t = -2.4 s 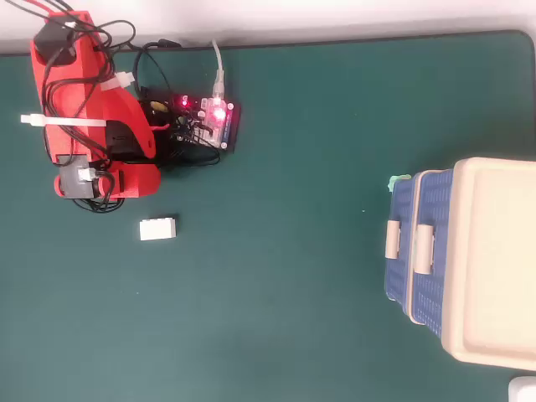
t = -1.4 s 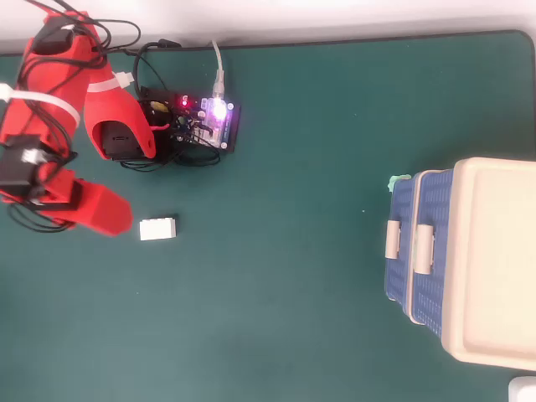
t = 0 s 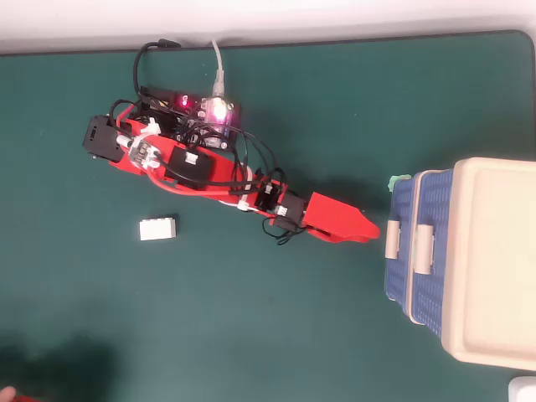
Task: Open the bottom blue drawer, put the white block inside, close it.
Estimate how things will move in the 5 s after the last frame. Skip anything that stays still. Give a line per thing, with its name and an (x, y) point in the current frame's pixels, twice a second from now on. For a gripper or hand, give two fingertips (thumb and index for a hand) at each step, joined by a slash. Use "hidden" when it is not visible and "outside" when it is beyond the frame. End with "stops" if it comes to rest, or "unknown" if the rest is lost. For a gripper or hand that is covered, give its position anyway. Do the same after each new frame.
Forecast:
blue drawer: (434, 244) (434, 244) (438, 245) (438, 245) (414, 242) (391, 240) (372, 238) stops
human hand: (12, 390)/(2, 400) (32, 386)/(12, 400) (52, 392)/(32, 400) (33, 399)/(23, 400) outside outside outside outside outside outside outside
gripper: (370, 228)/(374, 236) (392, 227)/(395, 232) (397, 230)/(402, 235) (400, 231)/(405, 237) (374, 226)/(377, 228) (299, 212)/(301, 214) (214, 220)/(223, 239) (140, 195)/(148, 223) (153, 204)/(155, 230) (159, 208)/(158, 233) (162, 216)/(161, 235)

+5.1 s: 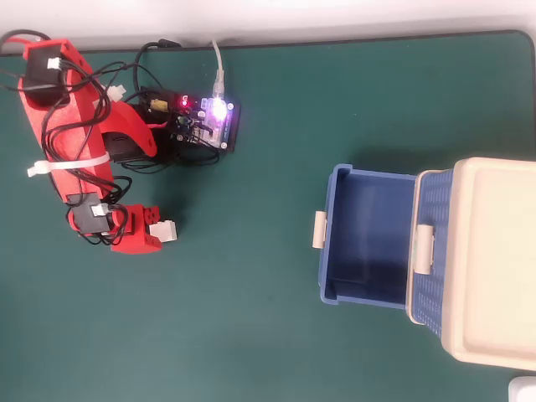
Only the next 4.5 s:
blue drawer: (372, 238) (372, 238) (372, 238) (372, 238) (372, 238) (372, 238) (385, 241) (428, 244) (438, 245) (438, 245)
white block: (158, 232) (152, 235) (214, 230) (337, 237) hidden (346, 240) (361, 243) hidden hidden hidden
gripper: (162, 220)/(161, 234) (159, 221)/(158, 235) (185, 224)/(193, 238) (346, 242)/(361, 251) (338, 226)/(360, 238) (261, 199)/(281, 221) (289, 216)/(305, 238) (372, 221)/(393, 240) (312, 207)/(332, 230) (173, 239)/(149, 264)

